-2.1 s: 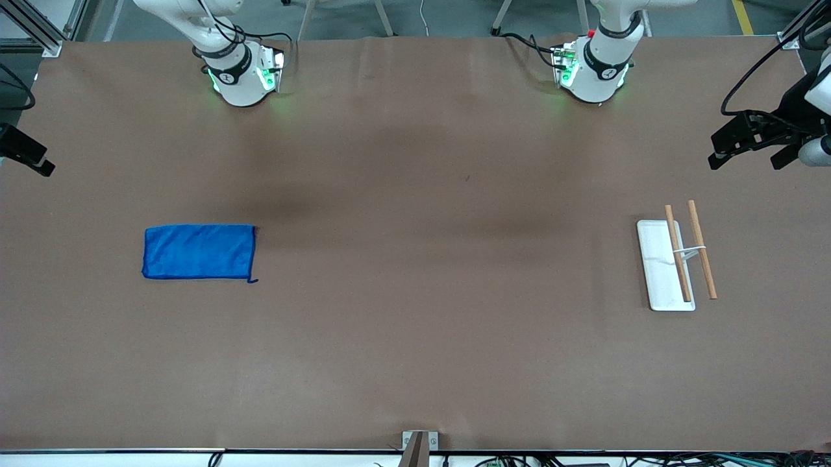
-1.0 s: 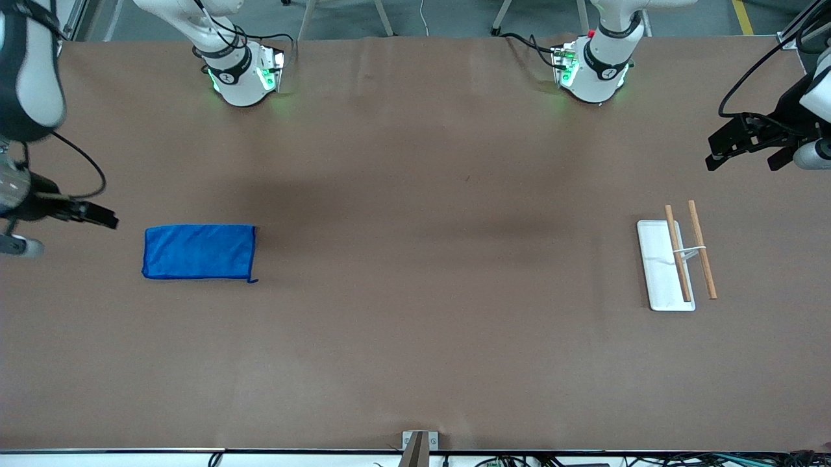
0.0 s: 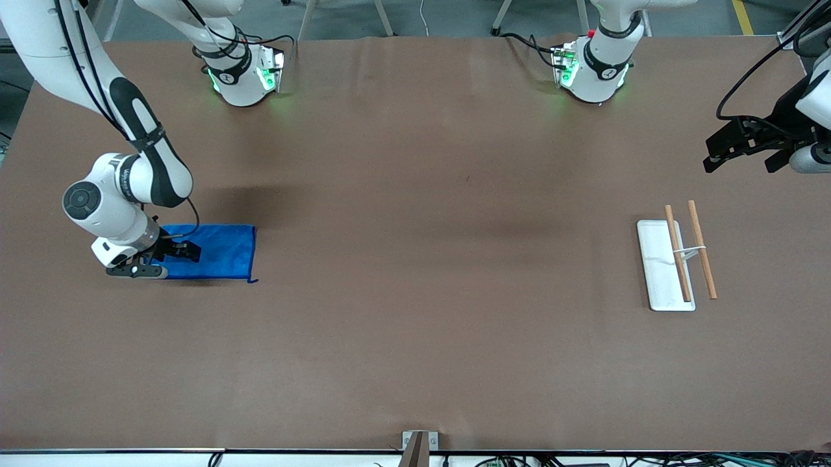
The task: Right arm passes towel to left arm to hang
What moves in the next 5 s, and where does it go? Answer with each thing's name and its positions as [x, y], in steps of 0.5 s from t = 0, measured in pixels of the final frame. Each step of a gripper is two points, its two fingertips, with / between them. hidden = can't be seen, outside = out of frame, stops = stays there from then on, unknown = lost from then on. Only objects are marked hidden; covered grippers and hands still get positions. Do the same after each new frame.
blue towel: [199, 252] [199, 252] [199, 253] [197, 251] [188, 251] [244, 230] [332, 200] [419, 169] [464, 154] [480, 143] [491, 130]
robot's left gripper: [708, 168]/[765, 168] [708, 168]/[764, 168] [708, 168]/[764, 168] [705, 167]/[761, 168] [704, 167]/[760, 168] [696, 167]/[752, 168] [695, 167]/[751, 168] [665, 159]/[714, 165] [626, 150]/[660, 168] [567, 147]/[581, 167] [520, 152]/[523, 174]
robot's right gripper: [160, 259]/[193, 260] [166, 258]/[195, 258] [179, 260]/[183, 260] [173, 256]/[174, 256] [151, 256]/[153, 256] [260, 238]/[262, 238] [367, 214]/[368, 214] [440, 169]/[441, 169] [461, 154]/[462, 153] [480, 136]/[480, 136] [489, 125]/[490, 124]

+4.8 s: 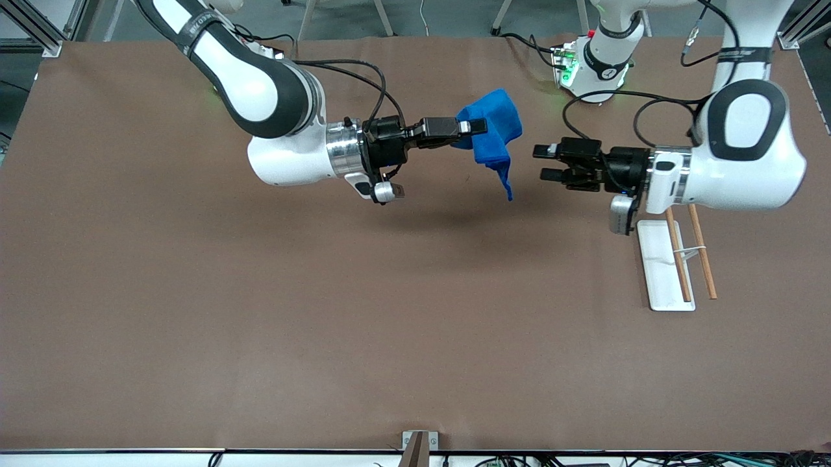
blue towel: [491, 130] [491, 130] [490, 141] [490, 143] [491, 145] [489, 211] [529, 225] [578, 230] [621, 234] [656, 239] [689, 243]
robot's left gripper: [534, 151]/[540, 172] [497, 155]/[495, 178] [495, 157]/[488, 182] [489, 169]/[487, 175] [490, 174]/[489, 175] [495, 177]/[494, 178] [524, 186]/[524, 187] [591, 202]/[592, 203] [637, 208]/[638, 208] [686, 215]/[687, 215] [736, 230]/[738, 229]
robot's right gripper: [489, 125]/[489, 125] [489, 126]/[489, 126] [493, 125]/[493, 125] [493, 126]/[493, 126] [493, 127]/[493, 126] [455, 168]/[466, 157] [357, 234]/[379, 223] [236, 276]/[267, 267] [120, 273]/[161, 269] [79, 218]/[124, 221] outside/[44, 178]

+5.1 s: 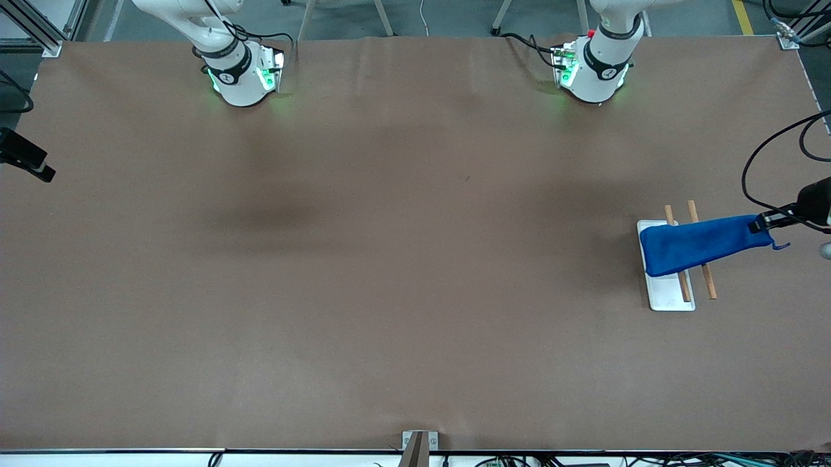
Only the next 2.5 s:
blue towel: [696, 244] [704, 243] [677, 247] stops
robot's left gripper: [752, 228]/[754, 228] [763, 233]/[768, 231] [762, 259]/[792, 250] [734, 246]/[783, 246] [713, 159]/[771, 164] [695, 145]/[753, 145]

